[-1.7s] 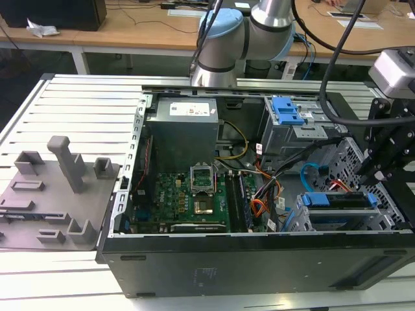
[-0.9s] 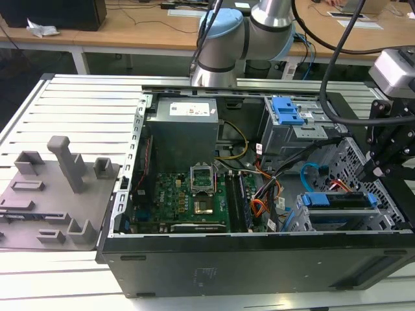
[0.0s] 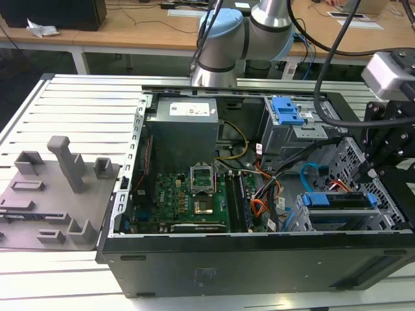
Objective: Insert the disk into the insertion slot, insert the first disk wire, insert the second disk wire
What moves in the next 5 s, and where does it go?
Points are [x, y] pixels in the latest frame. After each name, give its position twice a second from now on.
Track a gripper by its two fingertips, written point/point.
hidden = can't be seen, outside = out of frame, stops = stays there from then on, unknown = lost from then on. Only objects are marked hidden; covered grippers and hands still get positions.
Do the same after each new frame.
gripper: [358, 174]/[359, 174] [347, 174]/[347, 175] [343, 175]/[344, 175] [343, 175]/[344, 175] [343, 175]/[344, 175] [343, 175]/[344, 175] [339, 166]/[346, 180] [335, 158]/[342, 172] [333, 155]/[340, 169] stops

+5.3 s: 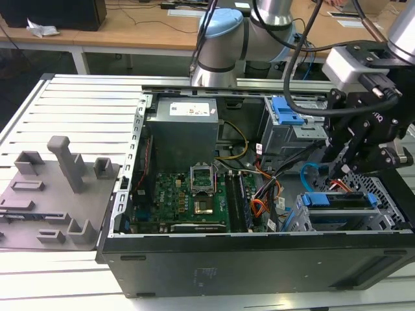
blue disk cable with black connector: [313, 175] [313, 175] [313, 175] [313, 175] [313, 175] [313, 175] [313, 175] [314, 177] [315, 180] [316, 183] [317, 184]
gripper: [329, 158]/[338, 171] [323, 156]/[332, 169] [322, 159]/[332, 172] [321, 161]/[331, 174] [322, 163]/[330, 173] [325, 166]/[327, 169] [325, 166]/[327, 170] [326, 169]/[328, 173] [329, 176]/[332, 179] [333, 182]/[336, 186] [335, 184]/[338, 188]

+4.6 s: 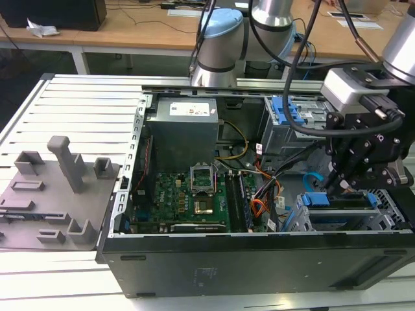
blue disk cable with black connector: [316, 183] [317, 184] [318, 185] [318, 184] [319, 184] [320, 183] [321, 182] [322, 182] [324, 182] stops

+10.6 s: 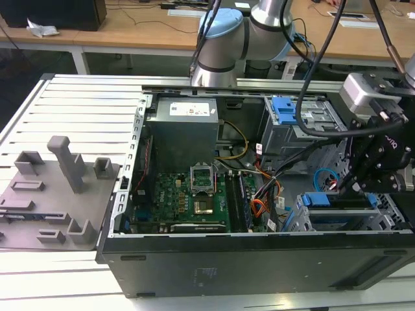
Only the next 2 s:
gripper: [348, 185]/[349, 188] [346, 188]/[347, 191] [345, 190]/[346, 193] [344, 188]/[347, 195] [353, 176]/[356, 182]

